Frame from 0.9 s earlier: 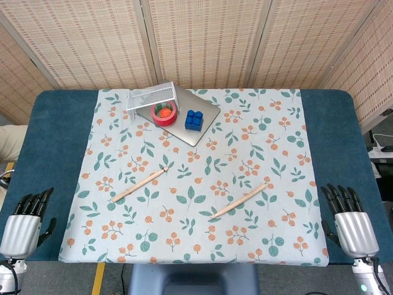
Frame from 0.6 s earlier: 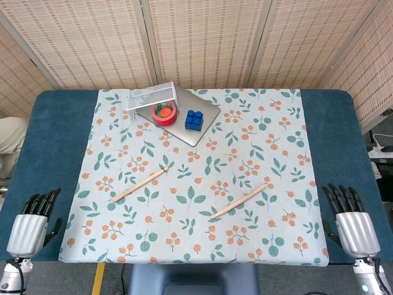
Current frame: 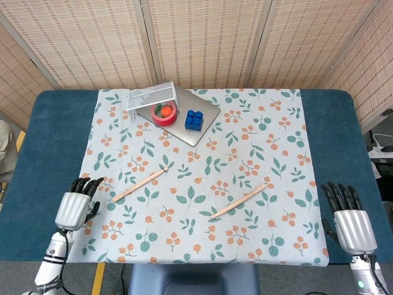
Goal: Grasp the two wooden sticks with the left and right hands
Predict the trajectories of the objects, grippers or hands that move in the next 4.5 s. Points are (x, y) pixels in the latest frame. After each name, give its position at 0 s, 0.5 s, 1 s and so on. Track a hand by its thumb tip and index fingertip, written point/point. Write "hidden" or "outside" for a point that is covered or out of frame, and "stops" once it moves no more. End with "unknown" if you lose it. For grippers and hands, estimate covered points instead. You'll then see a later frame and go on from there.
wooden stick: (140, 184) (140, 184) (140, 184) (139, 183) (136, 184) (132, 186) (130, 186) (130, 186) (127, 183) (131, 177)
wooden stick: (239, 201) (239, 201) (239, 201) (239, 201) (239, 201) (239, 201) (239, 201) (241, 204) (239, 201) (225, 194)
left robot hand: (98, 203)/(103, 179) (123, 200)/(128, 183) (125, 196)/(127, 184) (123, 196)/(124, 184) (118, 198)/(119, 186) (112, 199)/(114, 188) (111, 199)/(113, 188) (110, 199)/(113, 188) (107, 197)/(110, 186) (113, 193)/(115, 182)
right robot hand: (323, 218)/(322, 186) (324, 219)/(322, 186) (324, 219)/(322, 186) (314, 217)/(310, 185) (289, 211)/(280, 186) (260, 203)/(252, 189) (253, 200)/(248, 189) (252, 201)/(248, 189) (252, 199)/(248, 188) (239, 197)/(237, 184)

